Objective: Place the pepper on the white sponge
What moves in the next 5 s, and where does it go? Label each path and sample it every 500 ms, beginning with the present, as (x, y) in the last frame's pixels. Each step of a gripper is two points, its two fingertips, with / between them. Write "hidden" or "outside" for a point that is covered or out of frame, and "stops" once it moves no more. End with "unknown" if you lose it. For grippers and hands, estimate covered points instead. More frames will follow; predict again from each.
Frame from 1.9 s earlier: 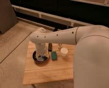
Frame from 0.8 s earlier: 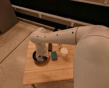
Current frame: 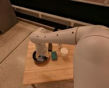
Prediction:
robot's right gripper: (38, 58)/(48, 57) (37, 57)/(48, 56) (35, 56)/(45, 52) (39, 60)/(47, 53) (41, 61)/(49, 53) (44, 61)/(49, 52) (44, 60)/(50, 51) (42, 53)/(48, 44) (42, 50)/(48, 41) (45, 45)/(51, 37) (40, 43)/(46, 36)

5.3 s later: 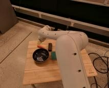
red-orange pepper: (41, 47) (41, 47) (41, 47) (41, 47) hidden hidden hidden (40, 42) hidden (42, 47) (49, 46)
robot's right gripper: (38, 45)/(42, 39) (37, 46)/(41, 40) (34, 48)/(37, 41) (37, 46)/(40, 39) (37, 49)/(41, 43) (38, 48)/(41, 45) (40, 45)/(40, 45) (34, 39)/(35, 39) (31, 44)/(31, 43) (38, 42)/(38, 41) (44, 39)/(45, 38)

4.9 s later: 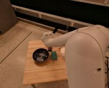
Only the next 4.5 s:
red-orange pepper: (49, 46) hidden (54, 52) (54, 55) (55, 56) (55, 55) (54, 56) (54, 57) hidden hidden
robot's right gripper: (44, 39)/(44, 38) (48, 42)/(48, 42) (52, 46)/(52, 46) (51, 50)/(52, 49) (53, 51)/(53, 50) (52, 50)/(53, 49) (51, 51)/(52, 51) (51, 52)/(52, 52) (51, 52)/(53, 51) (49, 54)/(55, 49)

